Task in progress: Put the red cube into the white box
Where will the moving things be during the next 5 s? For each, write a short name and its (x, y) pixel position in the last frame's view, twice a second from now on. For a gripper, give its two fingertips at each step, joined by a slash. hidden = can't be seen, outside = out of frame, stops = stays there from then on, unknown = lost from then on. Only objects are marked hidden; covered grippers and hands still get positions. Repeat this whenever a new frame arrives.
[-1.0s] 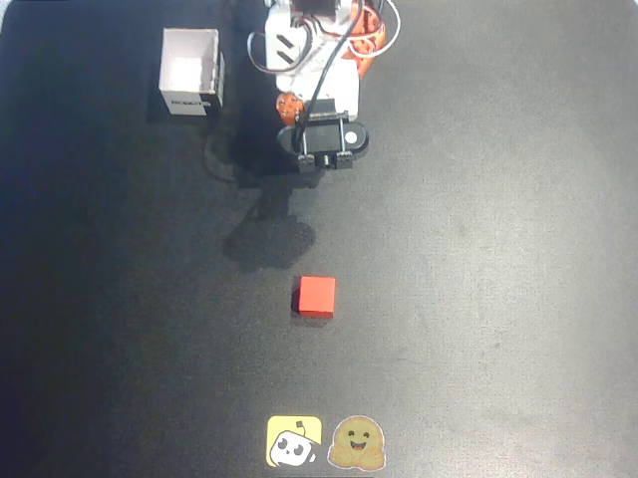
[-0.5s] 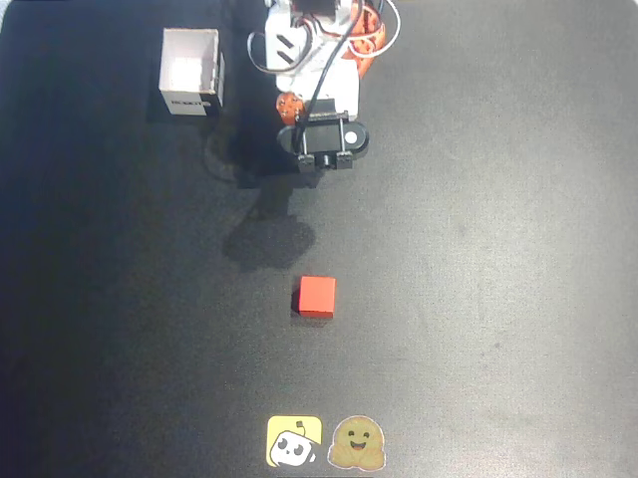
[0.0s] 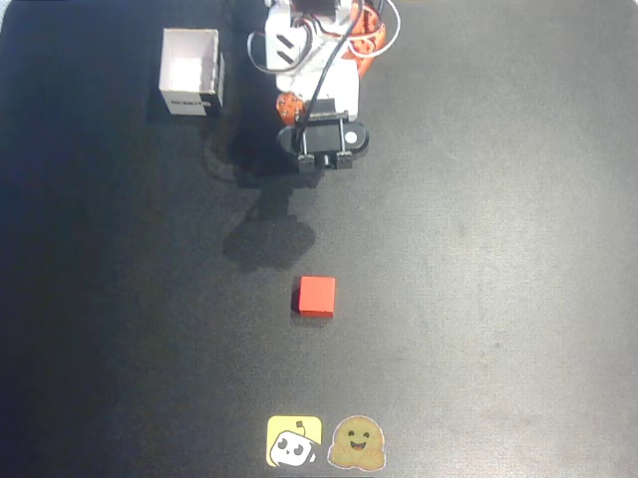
red cube: (317, 297) (317, 297) (317, 297) (317, 297) (317, 297) (319, 296) (307, 283) hidden (161, 59) (191, 47) (198, 68)
gripper: (309, 175)/(309, 175) (308, 174)/(308, 174) (304, 235)/(304, 235) (315, 308)/(314, 294) (326, 317)/(324, 279) (327, 326)/(327, 300) (311, 315)/(314, 296) (176, 189)/(194, 176) (135, 74)/(156, 68) (165, 60)/(187, 54) (166, 60)/(212, 45)

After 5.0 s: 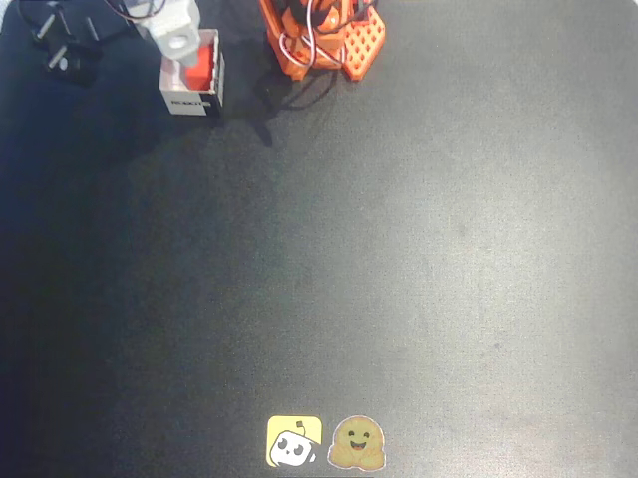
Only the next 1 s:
gripper: (166, 60)/(212, 45) (163, 123)/(163, 122) (273, 185)/(273, 185)

